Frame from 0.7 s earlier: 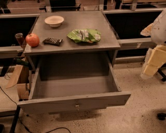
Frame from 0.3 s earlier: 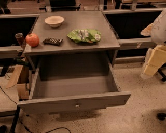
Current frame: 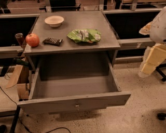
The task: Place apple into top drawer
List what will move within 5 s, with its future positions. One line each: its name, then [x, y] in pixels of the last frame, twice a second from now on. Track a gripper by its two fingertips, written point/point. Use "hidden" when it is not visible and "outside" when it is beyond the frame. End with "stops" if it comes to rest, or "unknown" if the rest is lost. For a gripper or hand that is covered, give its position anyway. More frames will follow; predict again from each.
robot gripper with yellow fingers: [142, 76]/[140, 32] [118, 65]/[122, 27] [91, 52]/[103, 20] [71, 42]/[88, 13] [68, 39]/[86, 11] [53, 36]/[70, 12] [38, 34]/[54, 14] [26, 34]/[41, 16] [18, 37]/[32, 19] [19, 41]/[33, 23] [19, 44]/[32, 26]

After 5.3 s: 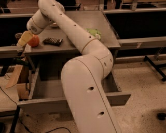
red apple: [33, 40] [33, 40] [33, 40] [36, 35] [44, 32] [58, 40] [65, 51] [69, 63] [71, 71] [72, 73] [74, 73]
robot gripper with yellow fingers: [19, 46]/[32, 28] [22, 47]/[33, 31] [27, 46]/[32, 35] [31, 40]/[36, 29] [39, 37]/[44, 26] [52, 46]/[56, 34] [60, 56]/[63, 45] [65, 68]/[68, 57] [67, 75]/[69, 65] [67, 75]/[69, 68] [68, 75]/[71, 68]

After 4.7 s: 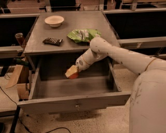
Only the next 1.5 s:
red apple: [73, 73] [75, 73] [78, 72] [80, 72]
robot gripper with yellow fingers: [67, 76]/[70, 68] [69, 74]/[72, 68] [72, 73]/[75, 68] [73, 72]/[77, 67]

